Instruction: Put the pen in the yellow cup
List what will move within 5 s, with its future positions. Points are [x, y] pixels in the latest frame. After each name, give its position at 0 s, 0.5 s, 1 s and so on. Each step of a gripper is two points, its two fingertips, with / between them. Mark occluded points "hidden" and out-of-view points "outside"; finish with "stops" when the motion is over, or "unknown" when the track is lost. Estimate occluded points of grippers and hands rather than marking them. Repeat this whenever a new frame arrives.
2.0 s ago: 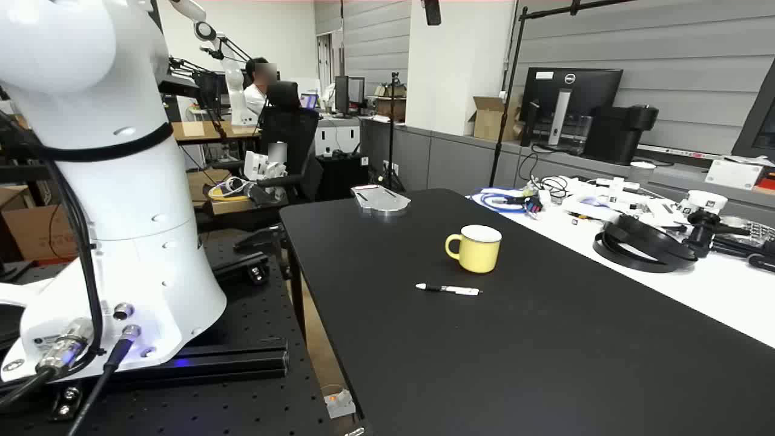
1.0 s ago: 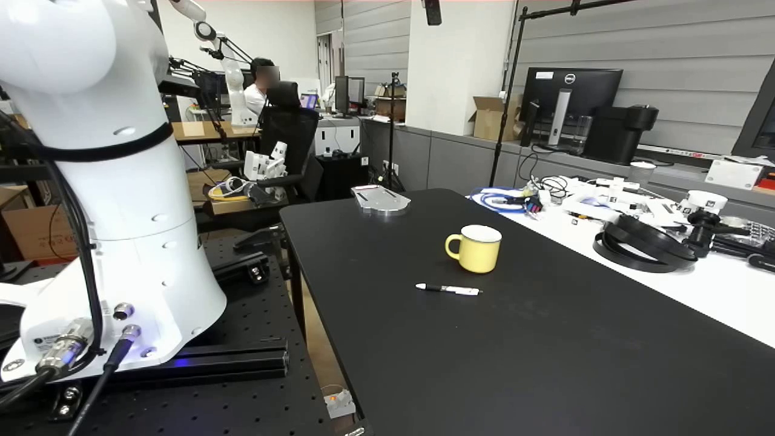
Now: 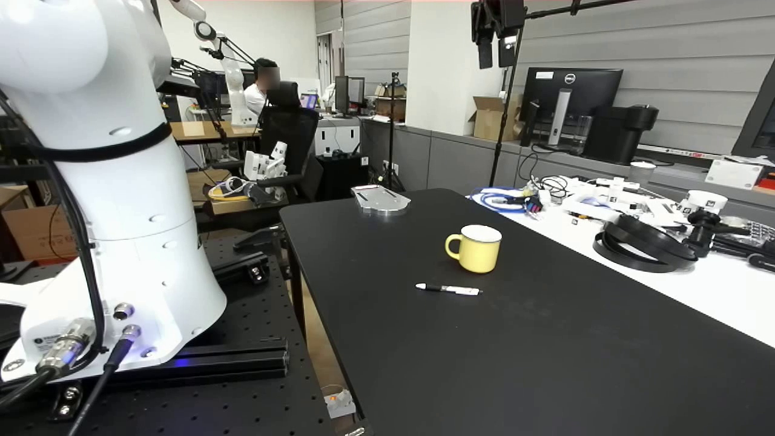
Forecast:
gripper: [508, 65]/[488, 67] [510, 75]/[492, 74] [511, 75]/[492, 73] [509, 80]/[491, 77] [478, 149]/[466, 137] [452, 218]/[446, 199] [443, 261]/[439, 240] [437, 279]/[435, 256] [436, 292]/[436, 269] [435, 300]/[436, 280] [442, 296]/[442, 287]

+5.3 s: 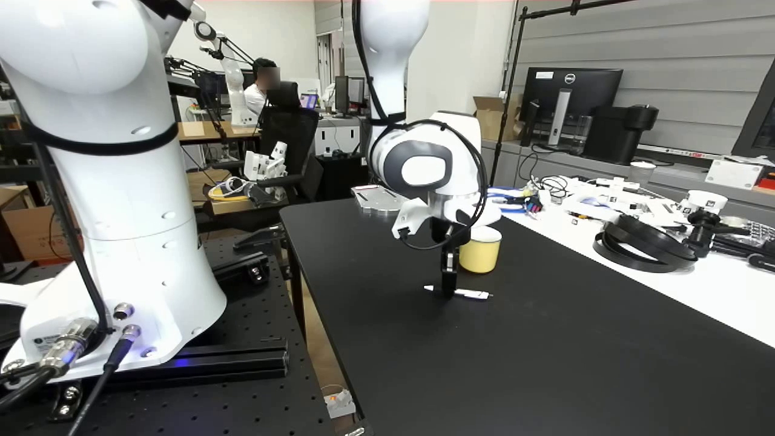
white and black pen: [459, 292] [492, 271] [507, 239] [512, 203] [496, 198] [480, 193] [475, 187] [477, 181] [476, 178] stops
gripper: [450, 295]/[450, 290] [481, 280]/[480, 275] [511, 245]/[510, 241] [501, 209]/[501, 207] [476, 180]/[478, 179] [466, 188]/[469, 187] [470, 182]/[474, 181] [471, 176]/[476, 175] stops

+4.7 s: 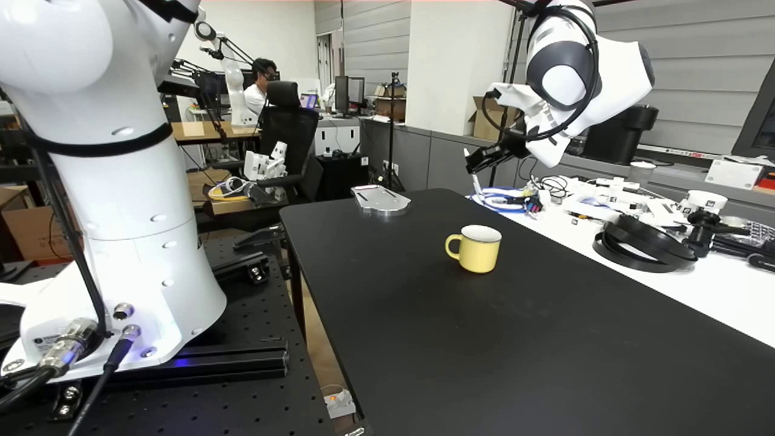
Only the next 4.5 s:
white and black pen: [473, 176] [473, 176] [471, 180] [470, 193] [473, 207] [473, 220] [471, 241] stops
gripper: [468, 172]/[472, 171] [468, 173]/[472, 172] [466, 178]/[470, 177] [464, 189]/[468, 188] [467, 203]/[471, 201] [468, 212]/[472, 211] [473, 207]/[487, 202] [482, 195]/[503, 186] [472, 189]/[492, 182] unknown

